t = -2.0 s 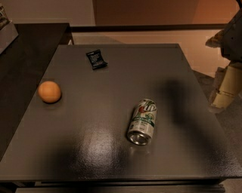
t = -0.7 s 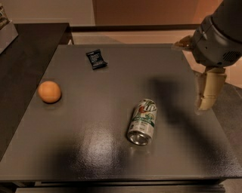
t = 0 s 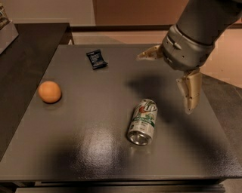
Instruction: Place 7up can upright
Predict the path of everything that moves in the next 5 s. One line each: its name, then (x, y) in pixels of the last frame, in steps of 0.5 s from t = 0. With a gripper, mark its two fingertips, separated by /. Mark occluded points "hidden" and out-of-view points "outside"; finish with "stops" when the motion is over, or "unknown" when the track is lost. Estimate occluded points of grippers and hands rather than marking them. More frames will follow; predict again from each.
white and green 7up can: (143, 122) (143, 122) (143, 122) (143, 122) (143, 122) (142, 118) (141, 115) (135, 100) (130, 88) (126, 80) (130, 75)
robot gripper with tan fingers: (137, 58)/(188, 113) (123, 74)/(186, 117) (113, 93)/(186, 121) (112, 105)/(179, 123) (116, 112)/(170, 125) (122, 109)/(164, 119) (129, 106)/(157, 114) (123, 89)/(148, 103) (119, 75)/(142, 91) (116, 67)/(139, 84) (119, 62)/(141, 76)

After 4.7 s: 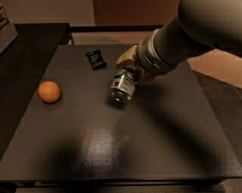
white and green 7up can: (127, 80) (132, 72) (136, 69) (139, 70) (141, 75) (142, 76) (142, 78) (141, 80) (138, 80) (139, 83) (140, 86)
robot gripper with tan fingers: (116, 67)/(139, 82) (120, 59)/(142, 72) (124, 55)/(143, 66) (126, 57)/(143, 64) (128, 66)/(142, 67) (128, 69)/(142, 67) (128, 73)/(142, 68) (127, 76)/(141, 67) (124, 78)/(140, 66) (126, 82)/(142, 69) (128, 85)/(144, 72)

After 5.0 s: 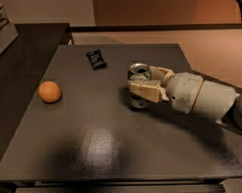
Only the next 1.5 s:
white and green 7up can: (140, 86) (140, 88) (141, 90) (142, 91)
robot gripper with tan fingers: (128, 85)/(144, 72) (129, 87)/(145, 74) (130, 89)/(146, 76) (130, 90)/(147, 77)

